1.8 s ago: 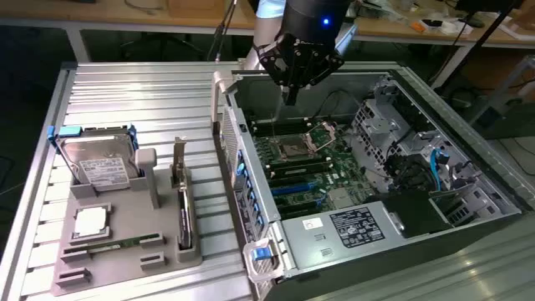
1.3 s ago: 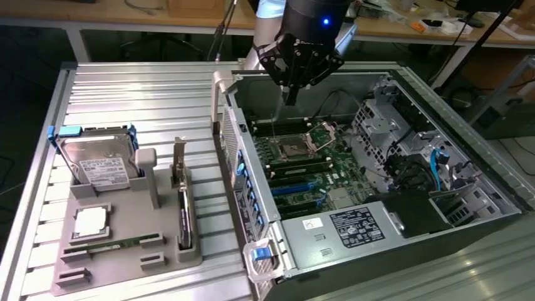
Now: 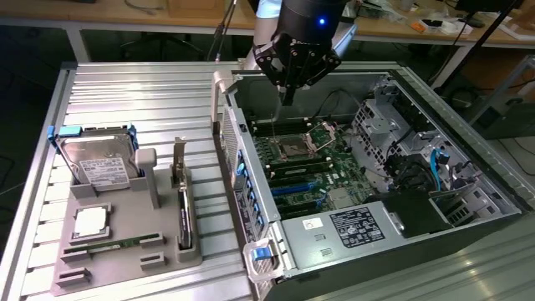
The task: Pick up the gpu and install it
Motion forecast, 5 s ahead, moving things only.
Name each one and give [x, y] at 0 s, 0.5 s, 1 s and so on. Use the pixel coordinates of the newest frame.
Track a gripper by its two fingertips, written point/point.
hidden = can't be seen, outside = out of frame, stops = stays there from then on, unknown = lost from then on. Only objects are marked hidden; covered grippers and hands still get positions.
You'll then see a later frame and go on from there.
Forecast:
gripper: [286, 101]/[285, 101] [282, 101]/[282, 101] [273, 102]/[273, 102] [264, 103]/[263, 103] [257, 106]/[257, 106] [252, 108]/[251, 108] [248, 110]/[248, 110] [245, 111]/[244, 111] [240, 113]/[240, 113] [236, 115]/[236, 115] [232, 117]/[232, 117]

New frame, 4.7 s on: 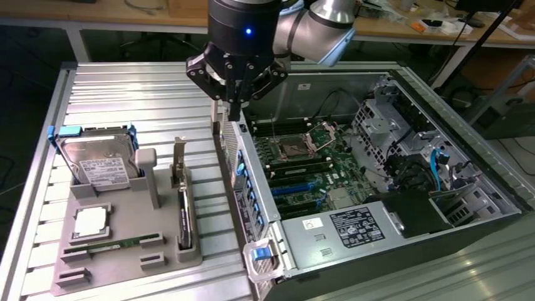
gripper: [234, 116]/[234, 116] [230, 117]/[230, 117] [226, 119]/[226, 119] [222, 121]/[221, 121] [216, 123]/[215, 123] [210, 126]/[209, 126] [205, 128]/[205, 128] [224, 125]/[185, 126] [232, 123]/[176, 124] stops

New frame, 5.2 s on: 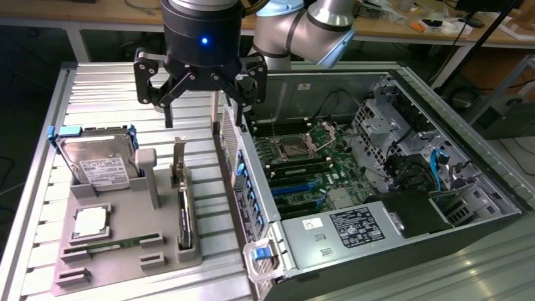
gripper: [234, 121]/[173, 123] [234, 121]/[173, 123] [232, 123]/[176, 124] [222, 126]/[186, 127] [221, 126]/[187, 127] [222, 128]/[187, 129] [221, 131]/[186, 132] [221, 135]/[186, 136] [220, 138]/[185, 140] [218, 144]/[182, 145] [215, 150]/[179, 152]

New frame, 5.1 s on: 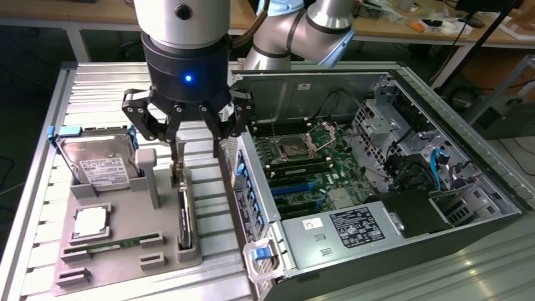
gripper: [214, 152]/[178, 154] [211, 160]/[175, 162] [209, 168]/[172, 171] [206, 174]/[170, 176] [204, 178]/[168, 181] [203, 181]/[168, 184] [203, 186]/[169, 189] [201, 190]/[167, 193] [201, 194]/[168, 198] stops

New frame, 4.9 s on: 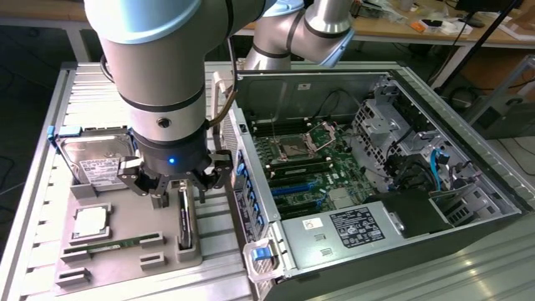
gripper: [201, 198]/[168, 201] [201, 198]/[168, 201] [201, 198]/[168, 201] [201, 199]/[169, 203] [201, 203]/[170, 207] [198, 206]/[167, 210] [197, 208]/[167, 211] [197, 206]/[167, 209] [197, 204]/[168, 208] [197, 204]/[168, 208] [191, 206]/[174, 208]

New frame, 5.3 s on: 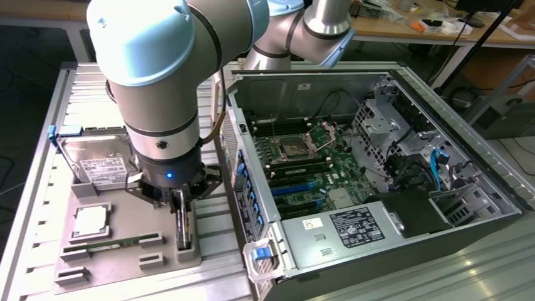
graphics card: [182, 205] [182, 205] [182, 205] [182, 205] [182, 205] [182, 205] [182, 205] [182, 205] [182, 202] [181, 197] [180, 192]
gripper: [188, 206]/[177, 207] [188, 206]/[177, 207] [188, 206]/[177, 207] [188, 206]/[177, 207] [188, 206]/[177, 207] [188, 206]/[177, 207] [188, 206]/[177, 207] [188, 206]/[177, 207] [188, 205]/[177, 206] [188, 201]/[176, 202] [187, 194]/[175, 195]

